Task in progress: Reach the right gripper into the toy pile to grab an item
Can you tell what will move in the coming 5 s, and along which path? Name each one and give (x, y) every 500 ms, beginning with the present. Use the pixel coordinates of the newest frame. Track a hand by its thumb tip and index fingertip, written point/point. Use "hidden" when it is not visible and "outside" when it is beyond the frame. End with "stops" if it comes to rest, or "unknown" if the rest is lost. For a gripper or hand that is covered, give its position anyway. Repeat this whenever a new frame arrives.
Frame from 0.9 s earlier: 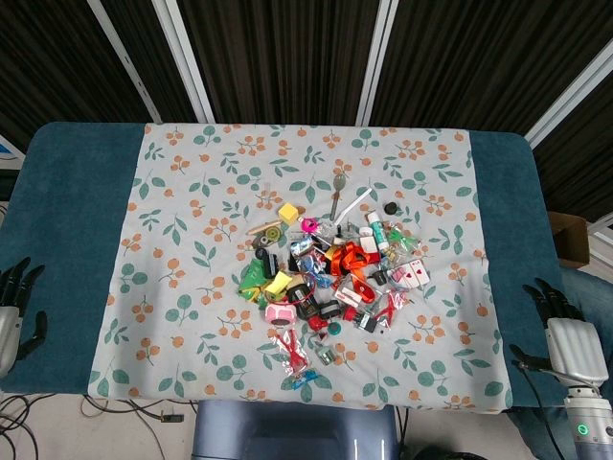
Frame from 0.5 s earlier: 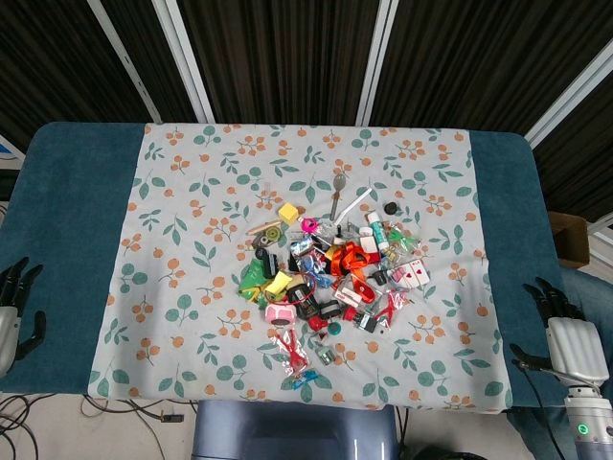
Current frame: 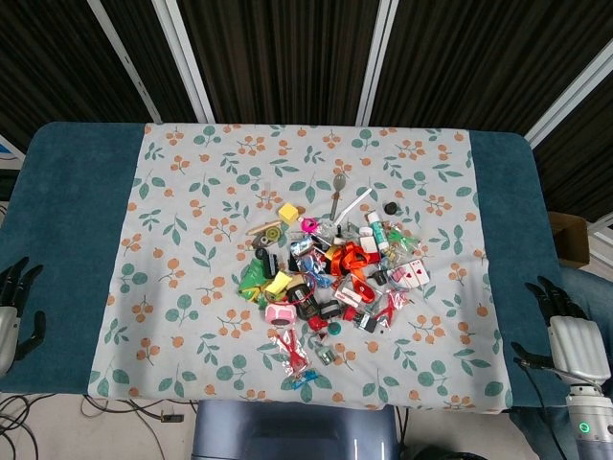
thin red loop: (293, 288) (293, 288) (293, 288) (293, 288) (293, 288) (293, 288) (292, 288) (291, 288) (289, 287) (304, 278) (329, 249)
right robot hand: (512, 343)/(526, 284) (507, 329)/(517, 270) (439, 296)/(433, 240) (369, 277)/(357, 236) (332, 290)/(319, 259) (308, 298)/(296, 276) (303, 301)/(294, 285) (297, 302)/(292, 290) (294, 300)/(291, 292) (306, 279)/(305, 270) (329, 241)/(330, 232)

